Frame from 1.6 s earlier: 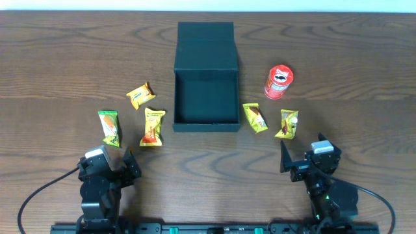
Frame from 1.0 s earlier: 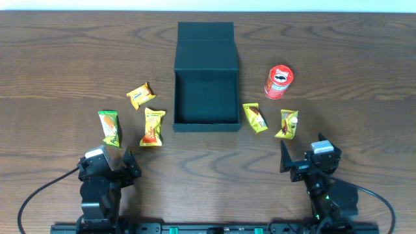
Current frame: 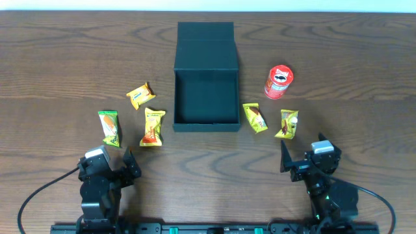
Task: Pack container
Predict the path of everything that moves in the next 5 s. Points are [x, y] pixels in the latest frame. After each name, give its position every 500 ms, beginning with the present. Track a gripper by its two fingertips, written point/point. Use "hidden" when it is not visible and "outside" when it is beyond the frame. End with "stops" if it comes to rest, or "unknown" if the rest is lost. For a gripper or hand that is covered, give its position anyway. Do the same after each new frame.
red Pringles can: [278, 82] [278, 82] [278, 82] [278, 82] [278, 82] [280, 83] [266, 68] [237, 53] [218, 77] [200, 99] [197, 105]
robot's right gripper: [283, 141]/[318, 134] [279, 138]/[294, 142] [284, 117]/[304, 123] [272, 55]/[302, 63] [267, 72]/[296, 78] [273, 79]/[292, 82] [266, 48]/[285, 52] [215, 45]/[225, 47] [194, 77]/[203, 79] [199, 89]/[211, 93] [190, 97]/[204, 100]

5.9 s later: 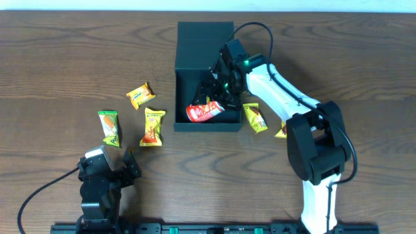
red Pringles can: [206, 109] [203, 109] [204, 108] [211, 107] [216, 107] [216, 107] [216, 107] [215, 106] [211, 106] [205, 105] [196, 108]
robot's right gripper: [194, 104]/[219, 109] [193, 103]/[219, 104] [192, 107]/[220, 99] [197, 103]/[225, 91] [202, 96]/[215, 89] [213, 78]/[213, 78] [224, 84]/[224, 84] [229, 96]/[229, 96] [228, 98]/[228, 98] [216, 86]/[216, 86] [196, 94]/[196, 94]

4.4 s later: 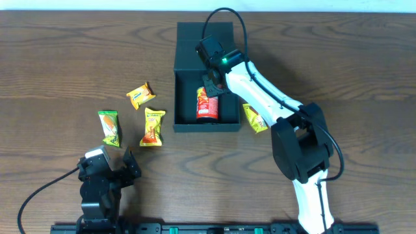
red Pringles can: [207, 105] [196, 107] [195, 109] [196, 108] [196, 108] [196, 108] [197, 108] [198, 110] [198, 113] stops
robot's right gripper: [219, 87]/[219, 87] [200, 92]/[200, 92] [195, 95]/[195, 95] [190, 90]/[195, 85] [202, 112]/[214, 91] [199, 125]/[209, 103] [203, 116]/[210, 101] [215, 107]/[221, 93] [211, 116]/[216, 103] [209, 126]/[212, 109] [207, 128]/[212, 100]

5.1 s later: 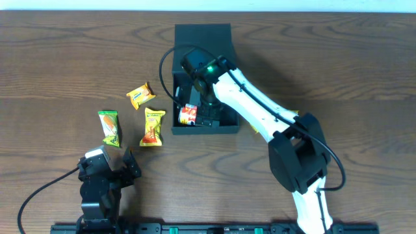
robot's right gripper: [206, 124]/[211, 97] [195, 94]/[195, 94] [191, 90]/[191, 90] [192, 97]/[192, 97] [184, 107]/[184, 107] [189, 98]/[189, 98] [227, 98]/[227, 98] [214, 118]/[214, 118] [212, 122]/[212, 122] [215, 84]/[215, 84] [241, 67]/[277, 41]

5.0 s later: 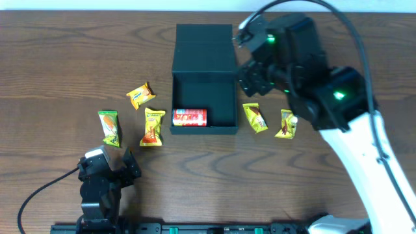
small yellow-orange snack packet: [140, 96] [140, 96] [140, 96] [140, 96] [140, 96] [140, 96] [143, 96] [143, 88] [165, 78] [205, 88] [217, 103]
robot's left gripper: [99, 157]/[129, 148] [123, 155]/[143, 144] [117, 143]/[141, 131] [114, 108]/[141, 94] [127, 103]/[150, 88] [130, 102]/[152, 87] [135, 98]/[148, 89] [135, 98]/[147, 92] [154, 67]/[166, 64] [207, 83]/[218, 83] [212, 96]/[223, 96]
robot's right gripper: [241, 67]/[277, 41] [250, 71]/[287, 44] [256, 63]/[295, 38] [264, 63]/[304, 39] [266, 64]/[306, 41] [265, 64]/[304, 42] [265, 64]/[304, 42] [265, 64]/[304, 42] [301, 50]/[347, 36] [342, 47]/[394, 42] [339, 47]/[391, 42]

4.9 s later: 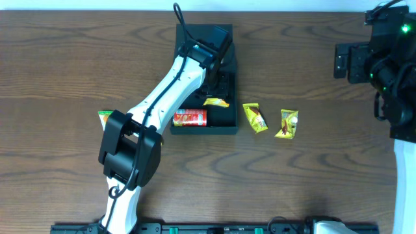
small yellow-orange snack packet: [216, 100] [221, 112] [220, 116] stops
robot's left gripper: [210, 95]/[222, 95] [215, 108]/[226, 108] [214, 113]/[226, 113] [210, 118]/[230, 117] [212, 114]/[233, 113] [201, 80]/[219, 78] [175, 63]/[195, 62] [107, 79]/[124, 75] [72, 141]/[99, 130] [82, 142]/[113, 131] [94, 138]/[119, 129]
robot's right gripper: [339, 47]/[391, 42] [339, 47]/[390, 42] [339, 47]/[390, 42] [338, 47]/[389, 41] [337, 47]/[388, 41] [315, 71]/[356, 69] [297, 106]/[321, 110] [290, 115]/[314, 120] [286, 115]/[310, 120] [279, 114]/[305, 118] [279, 111]/[305, 115]

